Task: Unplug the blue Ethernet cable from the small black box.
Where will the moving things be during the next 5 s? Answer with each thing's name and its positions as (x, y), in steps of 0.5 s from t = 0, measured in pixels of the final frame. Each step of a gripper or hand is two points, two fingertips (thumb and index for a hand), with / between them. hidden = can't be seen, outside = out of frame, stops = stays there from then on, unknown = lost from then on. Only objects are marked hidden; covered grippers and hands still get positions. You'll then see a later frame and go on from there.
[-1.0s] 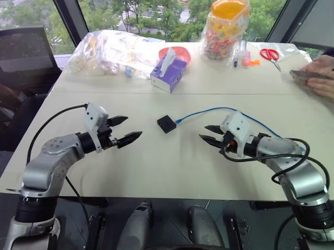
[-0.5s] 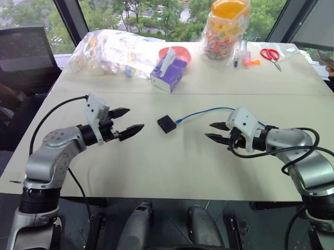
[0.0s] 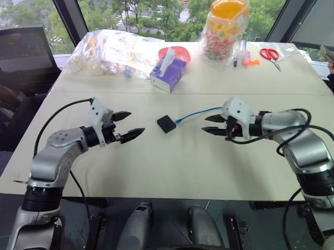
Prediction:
small black box: (166, 124) (162, 124) (162, 123) (164, 114) (167, 105) (158, 97) (157, 103) (157, 106) (153, 120) (152, 119) (154, 113)
blue Ethernet cable: (243, 114) (239, 113) (239, 113) (237, 111) (235, 109) (228, 112) (225, 114) (224, 114) (222, 117) (223, 122) (223, 122)
left gripper: (132, 113)/(146, 128) (135, 113)/(149, 129) (128, 116)/(144, 132) (133, 111)/(148, 125) (139, 105)/(153, 118) (149, 99)/(161, 111) (156, 95)/(165, 105) (155, 97)/(159, 102) (151, 110)/(156, 115) (150, 107)/(154, 114) (151, 101)/(156, 107)
right gripper: (204, 119)/(201, 128) (176, 108)/(177, 117) (170, 117)/(172, 124) (173, 111)/(174, 114) (176, 104)/(177, 104) (170, 98)/(169, 95) (169, 103)/(168, 101) (169, 106)/(168, 103) (171, 101)/(169, 124) (178, 104)/(177, 118) (171, 114)/(171, 126)
hand on the right: (329, 65)/(324, 57) outside (330, 37)/(327, 38) (330, 36)/(327, 35) (329, 35)/(326, 32) (330, 35)/(327, 33) (331, 36)/(328, 34) (331, 36)/(328, 34) (331, 37)/(328, 36) outside outside

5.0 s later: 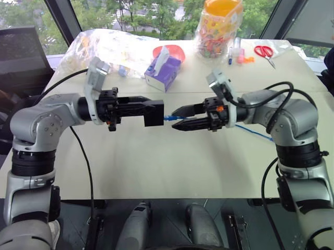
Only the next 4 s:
small black box: (154, 113) (156, 112) (158, 114) (157, 118) (157, 121) (157, 122) (149, 118) (159, 112) (163, 111)
blue Ethernet cable: (223, 122) (224, 122) (226, 124) (226, 125) (226, 126) (226, 126) (237, 123) (266, 110) (269, 111)
left gripper: (151, 101)/(156, 107) (154, 99)/(158, 106) (156, 101)/(160, 108) (155, 104)/(159, 112) (156, 108)/(160, 115) (157, 109)/(161, 117) (148, 104)/(152, 111) (158, 103)/(162, 109) (162, 104)/(166, 109)
right gripper: (171, 114)/(171, 126) (169, 114)/(168, 125) (168, 117)/(167, 126) (168, 120)/(168, 129) (168, 123)/(168, 128) (168, 125)/(168, 128) (181, 129)/(180, 132) (199, 103)/(198, 104) (211, 90)/(197, 101)

